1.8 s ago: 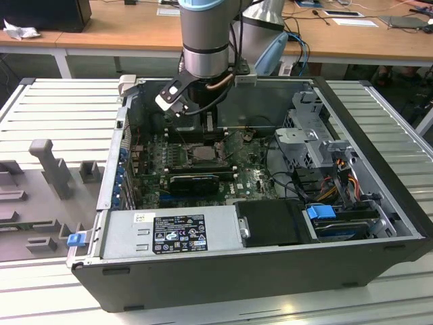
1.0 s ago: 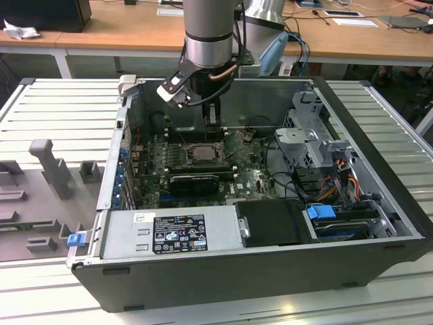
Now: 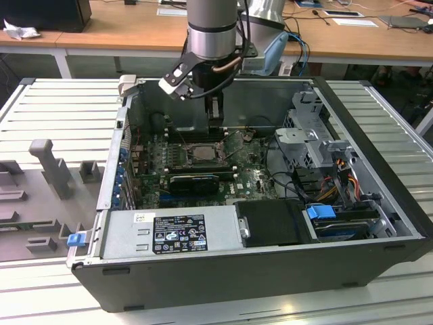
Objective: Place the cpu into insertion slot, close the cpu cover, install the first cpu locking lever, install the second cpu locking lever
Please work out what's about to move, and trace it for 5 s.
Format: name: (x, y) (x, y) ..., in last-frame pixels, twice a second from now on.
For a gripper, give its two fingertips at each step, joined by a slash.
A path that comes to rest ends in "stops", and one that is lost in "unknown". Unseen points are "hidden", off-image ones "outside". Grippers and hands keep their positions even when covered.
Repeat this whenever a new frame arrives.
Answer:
gripper: (214, 134)/(214, 134) (215, 130)/(215, 130) (225, 130)/(225, 130) (234, 130)/(234, 129) (239, 130)/(239, 129) (239, 133)/(239, 133) (241, 136)/(241, 136) (246, 136)/(246, 136) (249, 138)/(249, 137) (252, 139)/(252, 139) (251, 142)/(251, 142)

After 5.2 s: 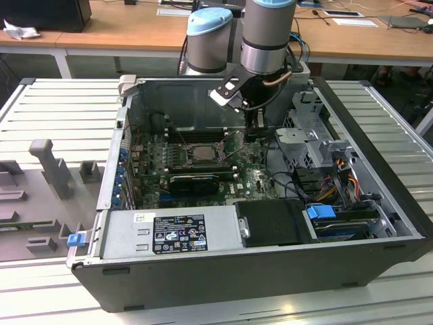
metal CPU socket cover: (232, 144) (231, 144) (230, 143) (224, 145) (218, 147) (212, 149) (206, 151) stops
gripper: (250, 142)/(250, 142) (247, 142)/(246, 142) (245, 142)/(245, 142) (243, 142)/(243, 142) (238, 142)/(238, 142) (231, 142)/(231, 142) (224, 142)/(224, 142) (219, 145)/(219, 145) (216, 148)/(216, 147) (210, 148)/(210, 148) (208, 148)/(207, 148)

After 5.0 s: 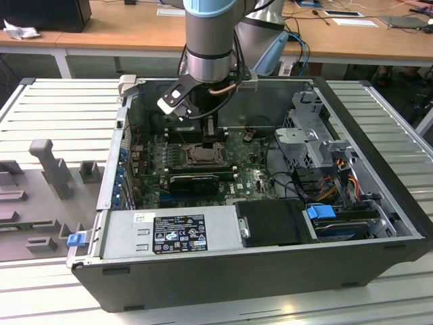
gripper: (208, 148)/(207, 148) (206, 148)/(206, 148) (206, 146)/(206, 146) (206, 143)/(206, 143) (207, 141)/(207, 141) (207, 137)/(207, 137) (207, 134)/(207, 133) stops

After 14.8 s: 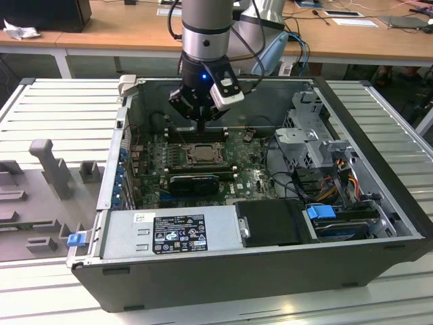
gripper: (200, 134)/(200, 134) (199, 134)/(199, 134) (198, 134)/(198, 134) (197, 134)/(197, 134) (197, 134)/(196, 134) (196, 134)/(196, 134) (193, 135)/(193, 135) (183, 135)/(182, 135) (178, 136)/(178, 136) stops

